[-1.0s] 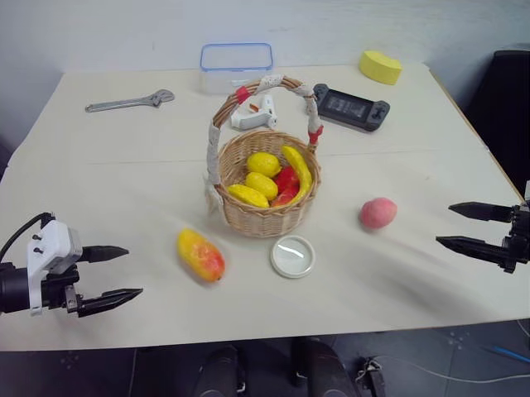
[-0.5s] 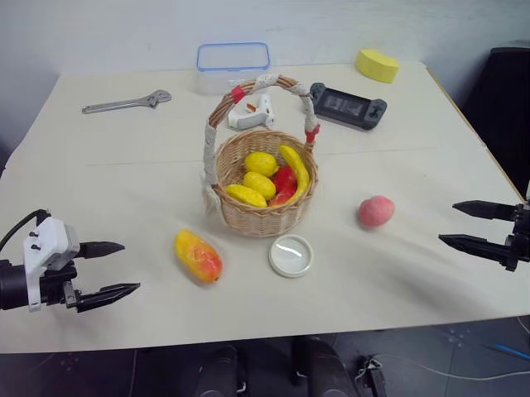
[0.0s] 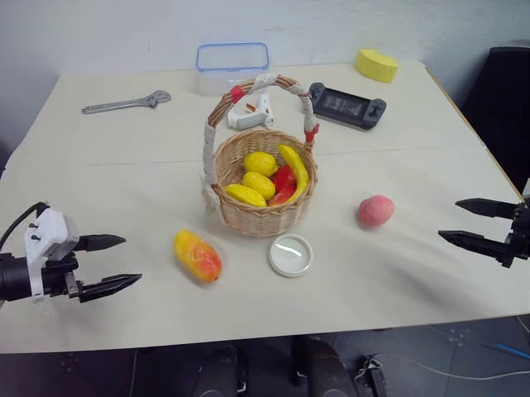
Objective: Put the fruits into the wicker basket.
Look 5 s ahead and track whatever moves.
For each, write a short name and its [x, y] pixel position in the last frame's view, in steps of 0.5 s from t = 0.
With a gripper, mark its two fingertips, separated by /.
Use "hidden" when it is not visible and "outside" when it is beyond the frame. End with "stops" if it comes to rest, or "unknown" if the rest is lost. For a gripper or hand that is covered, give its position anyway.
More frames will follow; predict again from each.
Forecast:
white round lid: [291, 256] [291, 256] [291, 256] [291, 256] [354, 248] [441, 256] [462, 261] [467, 266] stops
yellow-red mango: [199, 255] [199, 255] [199, 255] [199, 255] [199, 255] [199, 255] [201, 254] [204, 253] [206, 251] [199, 254] [195, 136]
left gripper: [126, 240]/[142, 275] [192, 243]/[191, 291] [212, 239]/[204, 289] [218, 230]/[211, 281] [228, 230]/[223, 280] [239, 227]/[235, 280] [227, 234]/[222, 271] [201, 249]/[196, 260] [219, 230]/[214, 237] [209, 235]/[204, 241] [211, 117]/[205, 123]
right gripper: [455, 203]/[438, 232] [349, 227]/[345, 267] [293, 256]/[294, 285] [292, 271]/[293, 278] [353, 265]/[351, 271] [436, 268]/[432, 273] [422, 246]/[420, 271] [367, 215]/[374, 265] [342, 203]/[343, 256] [347, 198]/[344, 251] [361, 172]/[349, 219]

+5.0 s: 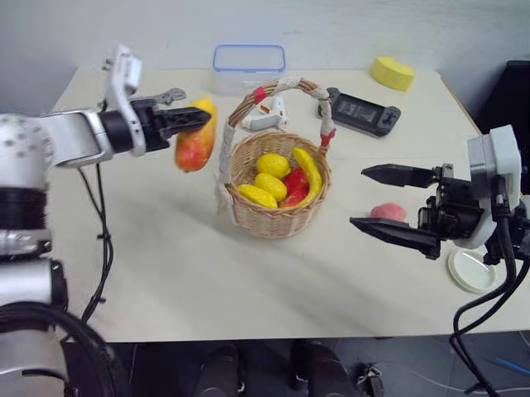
white round lid: [468, 267] [468, 267] [467, 266] [461, 262] hidden hidden hidden [455, 256] stops
yellow-red mango: [195, 136] [263, 138] [268, 169] [280, 170] [280, 170] [275, 170] [270, 170] [270, 169] [270, 167] [271, 165] [393, 155]
pink peach: [382, 215] [382, 215] [381, 214] [376, 212] [376, 212] [368, 194] [283, 177] [255, 189] [253, 184] [252, 179] [361, 160]
wicker basket: [271, 172] [271, 172] [270, 172] [264, 170] [264, 170] [264, 170] [258, 169] [257, 167] [257, 164] [256, 160] [389, 146]
left gripper: [211, 117]/[205, 123] [282, 115]/[275, 121] [217, 100]/[228, 121] [249, 181]/[238, 232] [256, 176]/[245, 230] [251, 165]/[246, 218] [220, 149]/[223, 196] [222, 148]/[225, 195] [223, 144]/[228, 192] [224, 140]/[230, 189] [235, 135]/[240, 183]
right gripper: [361, 172]/[349, 219] [376, 168]/[357, 214] [397, 187]/[372, 220] [417, 195]/[384, 204] [389, 204]/[363, 206] [379, 183]/[355, 193] [300, 149]/[276, 170] [283, 141]/[262, 161] [291, 133]/[277, 145] [298, 125]/[291, 129] [449, 121]/[439, 124]

